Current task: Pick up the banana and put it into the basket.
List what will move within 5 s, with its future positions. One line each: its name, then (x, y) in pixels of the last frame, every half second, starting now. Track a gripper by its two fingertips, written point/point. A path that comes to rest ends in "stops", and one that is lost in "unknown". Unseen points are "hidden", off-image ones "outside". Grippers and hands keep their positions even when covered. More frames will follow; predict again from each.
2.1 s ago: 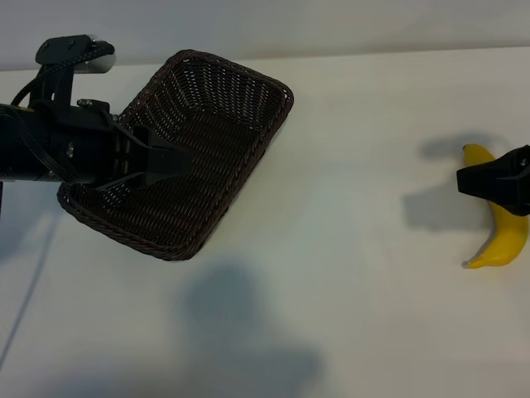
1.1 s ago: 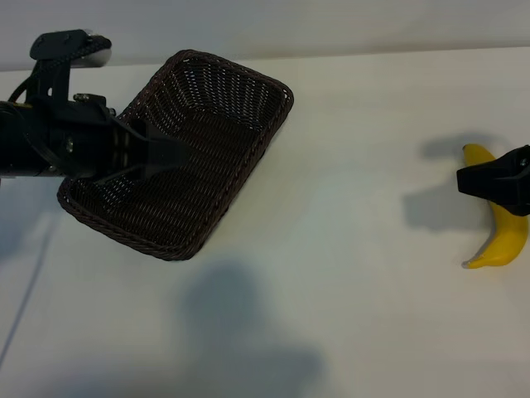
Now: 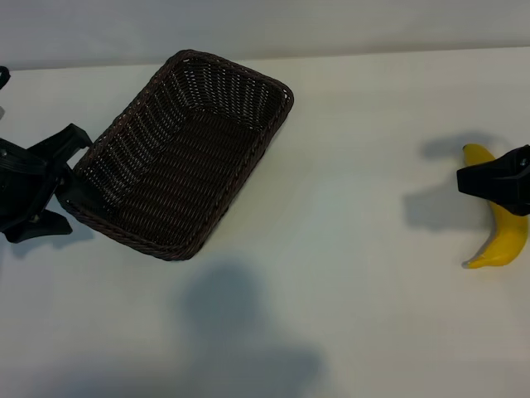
dark brown wicker basket: (177, 155) (177, 155) (177, 155) (177, 155) (177, 155) (177, 155) (181, 152) (190, 146) (217, 125) (237, 136) (250, 158)
robot's left gripper: (66, 225)/(94, 200) (68, 236)/(96, 206) (75, 253)/(102, 219) (80, 244)/(105, 210) (86, 236)/(110, 203) (114, 242)/(138, 211) (120, 240)/(137, 217) (126, 230)/(132, 221) (127, 188)/(135, 180) (124, 154)/(134, 149) (141, 168)/(151, 166)

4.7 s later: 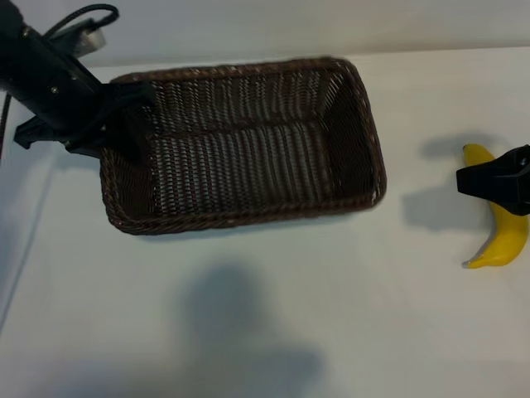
dark brown wicker basket: (243, 146) (253, 164) (273, 176) (276, 181) stops
robot's left gripper: (127, 158)/(137, 154) (147, 167)/(156, 165) (173, 178)/(181, 176) (176, 186)/(185, 184) (176, 185)/(185, 183) (170, 184)/(200, 176) (144, 143)/(177, 137) (72, 73)/(112, 75) outside/(34, 63) outside outside

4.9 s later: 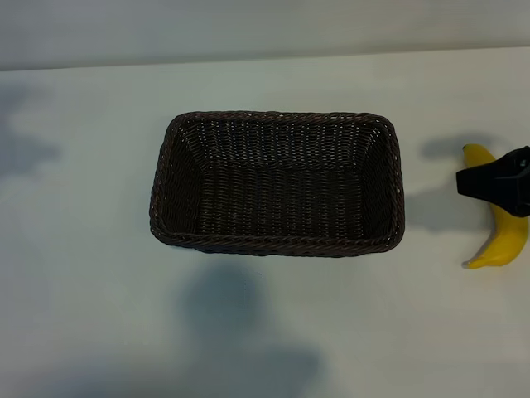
robot's right gripper: (464, 183)/(494, 176) (465, 187)/(494, 179) (465, 187)/(495, 179) (465, 187)/(495, 179) (465, 187)/(495, 179) (470, 155)/(501, 152) (476, 131)/(508, 132) (501, 173)/outside (500, 189)/outside (496, 189)/outside (489, 207)/(525, 204)

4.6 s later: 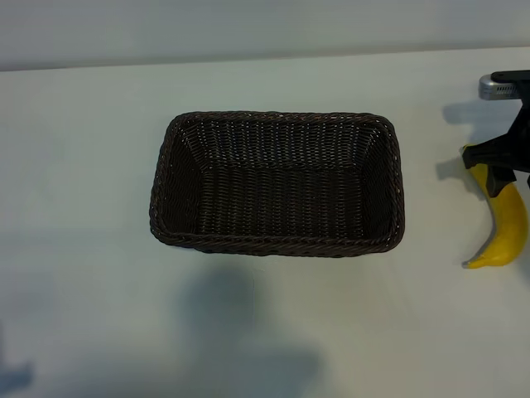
yellow banana: (502, 207) (509, 198) (517, 190) (506, 160) (450, 137) (348, 143) (297, 158) (287, 164) (282, 165) (279, 164) (276, 163)
robot's right gripper: (494, 192)/outside (488, 207)/(523, 205) (499, 205)/(527, 203) (520, 142)/outside (437, 128)/(466, 116) (329, 144)/(344, 119) (289, 164)/(290, 136) (282, 172)/(283, 145) (279, 171)/(281, 144) (284, 179)/(287, 143) (287, 164)/(294, 127)

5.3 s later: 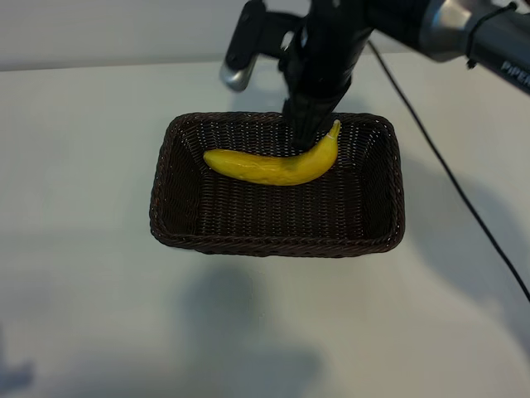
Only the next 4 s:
robot's right gripper: (300, 130)/(310, 93) (390, 81)/(419, 65) (490, 76)/(526, 74) (504, 85)/outside outside outside outside outside outside

